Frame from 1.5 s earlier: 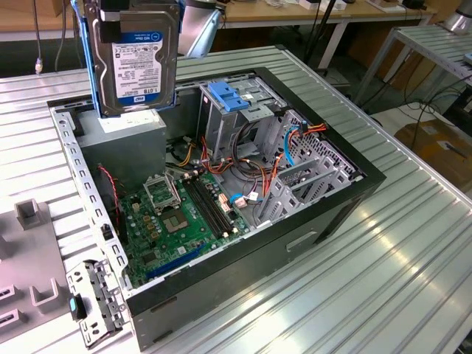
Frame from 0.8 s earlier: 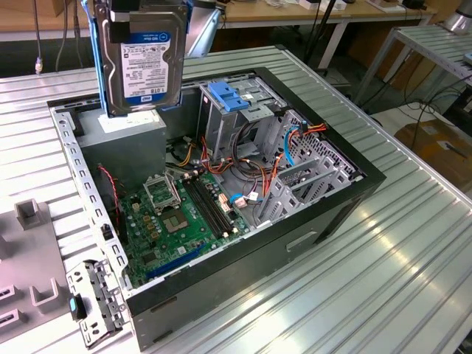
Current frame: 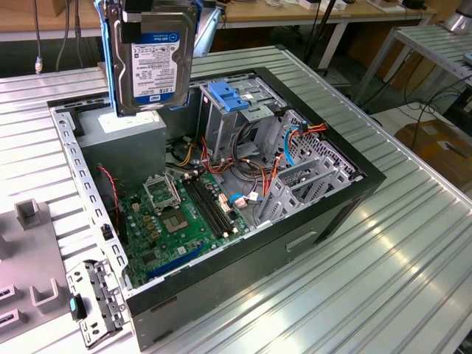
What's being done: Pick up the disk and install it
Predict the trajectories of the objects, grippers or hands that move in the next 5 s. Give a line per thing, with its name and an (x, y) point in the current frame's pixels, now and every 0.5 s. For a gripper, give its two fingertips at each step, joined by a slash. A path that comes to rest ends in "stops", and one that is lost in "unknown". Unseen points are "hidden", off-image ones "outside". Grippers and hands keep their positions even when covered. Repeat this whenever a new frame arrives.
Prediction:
hard disk in blue caddy: (150, 54) (153, 54) (155, 54) (157, 54) (159, 57) (163, 64) (165, 66) (167, 68) (169, 70) (171, 72) (173, 74)
gripper: (129, 30)/(136, 42) (134, 30)/(141, 42) (134, 30)/(141, 42) (134, 30)/(141, 42) (134, 31)/(142, 43) (142, 41)/(150, 53) (144, 43)/(152, 56) (146, 45)/(154, 58) (148, 47)/(156, 61) (149, 50)/(158, 63) (151, 51)/(160, 65)

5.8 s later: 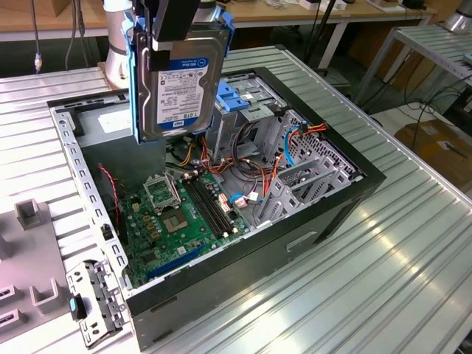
hard disk in blue caddy: (176, 78) (181, 84) (186, 90) (193, 92) (199, 93) (203, 93) (206, 93) (208, 93) (211, 92) (215, 92) (219, 91)
gripper: (154, 56)/(163, 70) (159, 61)/(168, 75) (164, 67)/(173, 82) (170, 70)/(181, 85) (178, 70)/(188, 85) (178, 70)/(189, 85) (178, 70)/(189, 85) (183, 69)/(194, 84) (191, 68)/(201, 82) (198, 66)/(209, 81) (202, 66)/(213, 80)

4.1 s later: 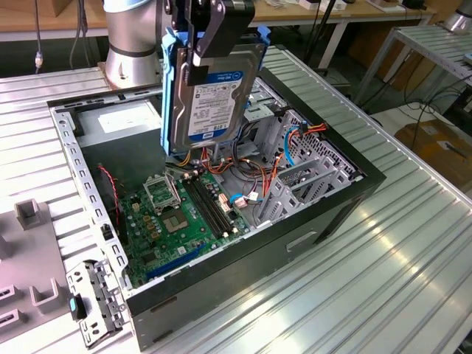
hard disk in blue caddy: (212, 92) (216, 92) (219, 91) (223, 91) (228, 93) (234, 98) (240, 102) (245, 101) (251, 101) (256, 101) (262, 101)
gripper: (192, 67)/(203, 82) (200, 66)/(211, 80) (202, 66)/(213, 80) (203, 66)/(214, 80) (207, 71)/(219, 86) (214, 77)/(226, 93) (220, 78)/(232, 93) (226, 77)/(238, 92) (235, 76)/(247, 90) (240, 76)/(253, 90) (243, 78)/(256, 92)

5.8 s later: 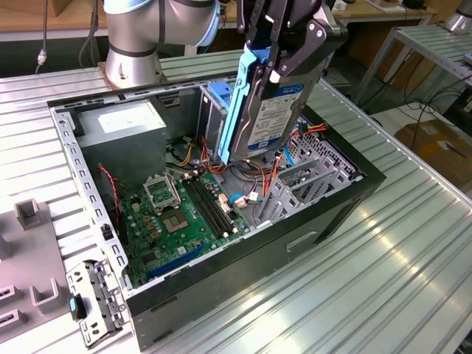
hard disk in blue caddy: (271, 105) (273, 104) (276, 104) (278, 103) (280, 105) (285, 107) (294, 111) (302, 118) (307, 118) stops
gripper: (256, 81)/(269, 95) (260, 80)/(274, 94) (262, 80)/(275, 94) (262, 80)/(275, 94) (264, 82)/(278, 96) (271, 84)/(285, 98) (280, 89)/(293, 103) (291, 94)/(305, 108) (298, 94)/(312, 108) stops

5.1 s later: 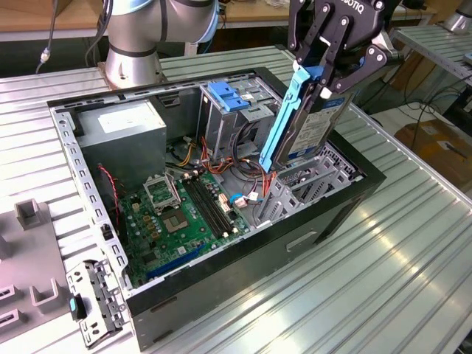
hard disk in blue caddy: (310, 118) (311, 118) (313, 119) (317, 122) (321, 124) (324, 127) (325, 131) (326, 134) (325, 136) stops
gripper: (300, 94)/(314, 107) (301, 93)/(316, 107) (306, 94)/(320, 108) (310, 97)/(324, 111) (315, 99)/(329, 112) (317, 102)/(331, 116) (318, 106)/(332, 119) (319, 110)/(333, 123) (319, 112)/(333, 125) stops

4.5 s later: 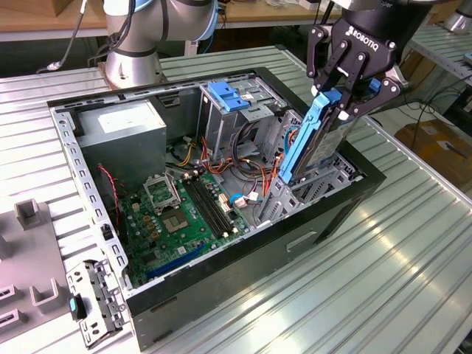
hard disk in blue caddy: (324, 137) (324, 139) (323, 140) (323, 142) (323, 142) (323, 142) (323, 142) (317, 151) (304, 172) (294, 189) (294, 189)
gripper: (317, 113)/(331, 125) (317, 115)/(331, 127) (317, 116)/(330, 129) (316, 118)/(329, 130) (316, 118)/(329, 130) (316, 118)/(329, 130) (316, 118)/(329, 131) (316, 118)/(329, 131) (313, 117)/(331, 134) (309, 123)/(328, 142) (310, 134)/(319, 143)

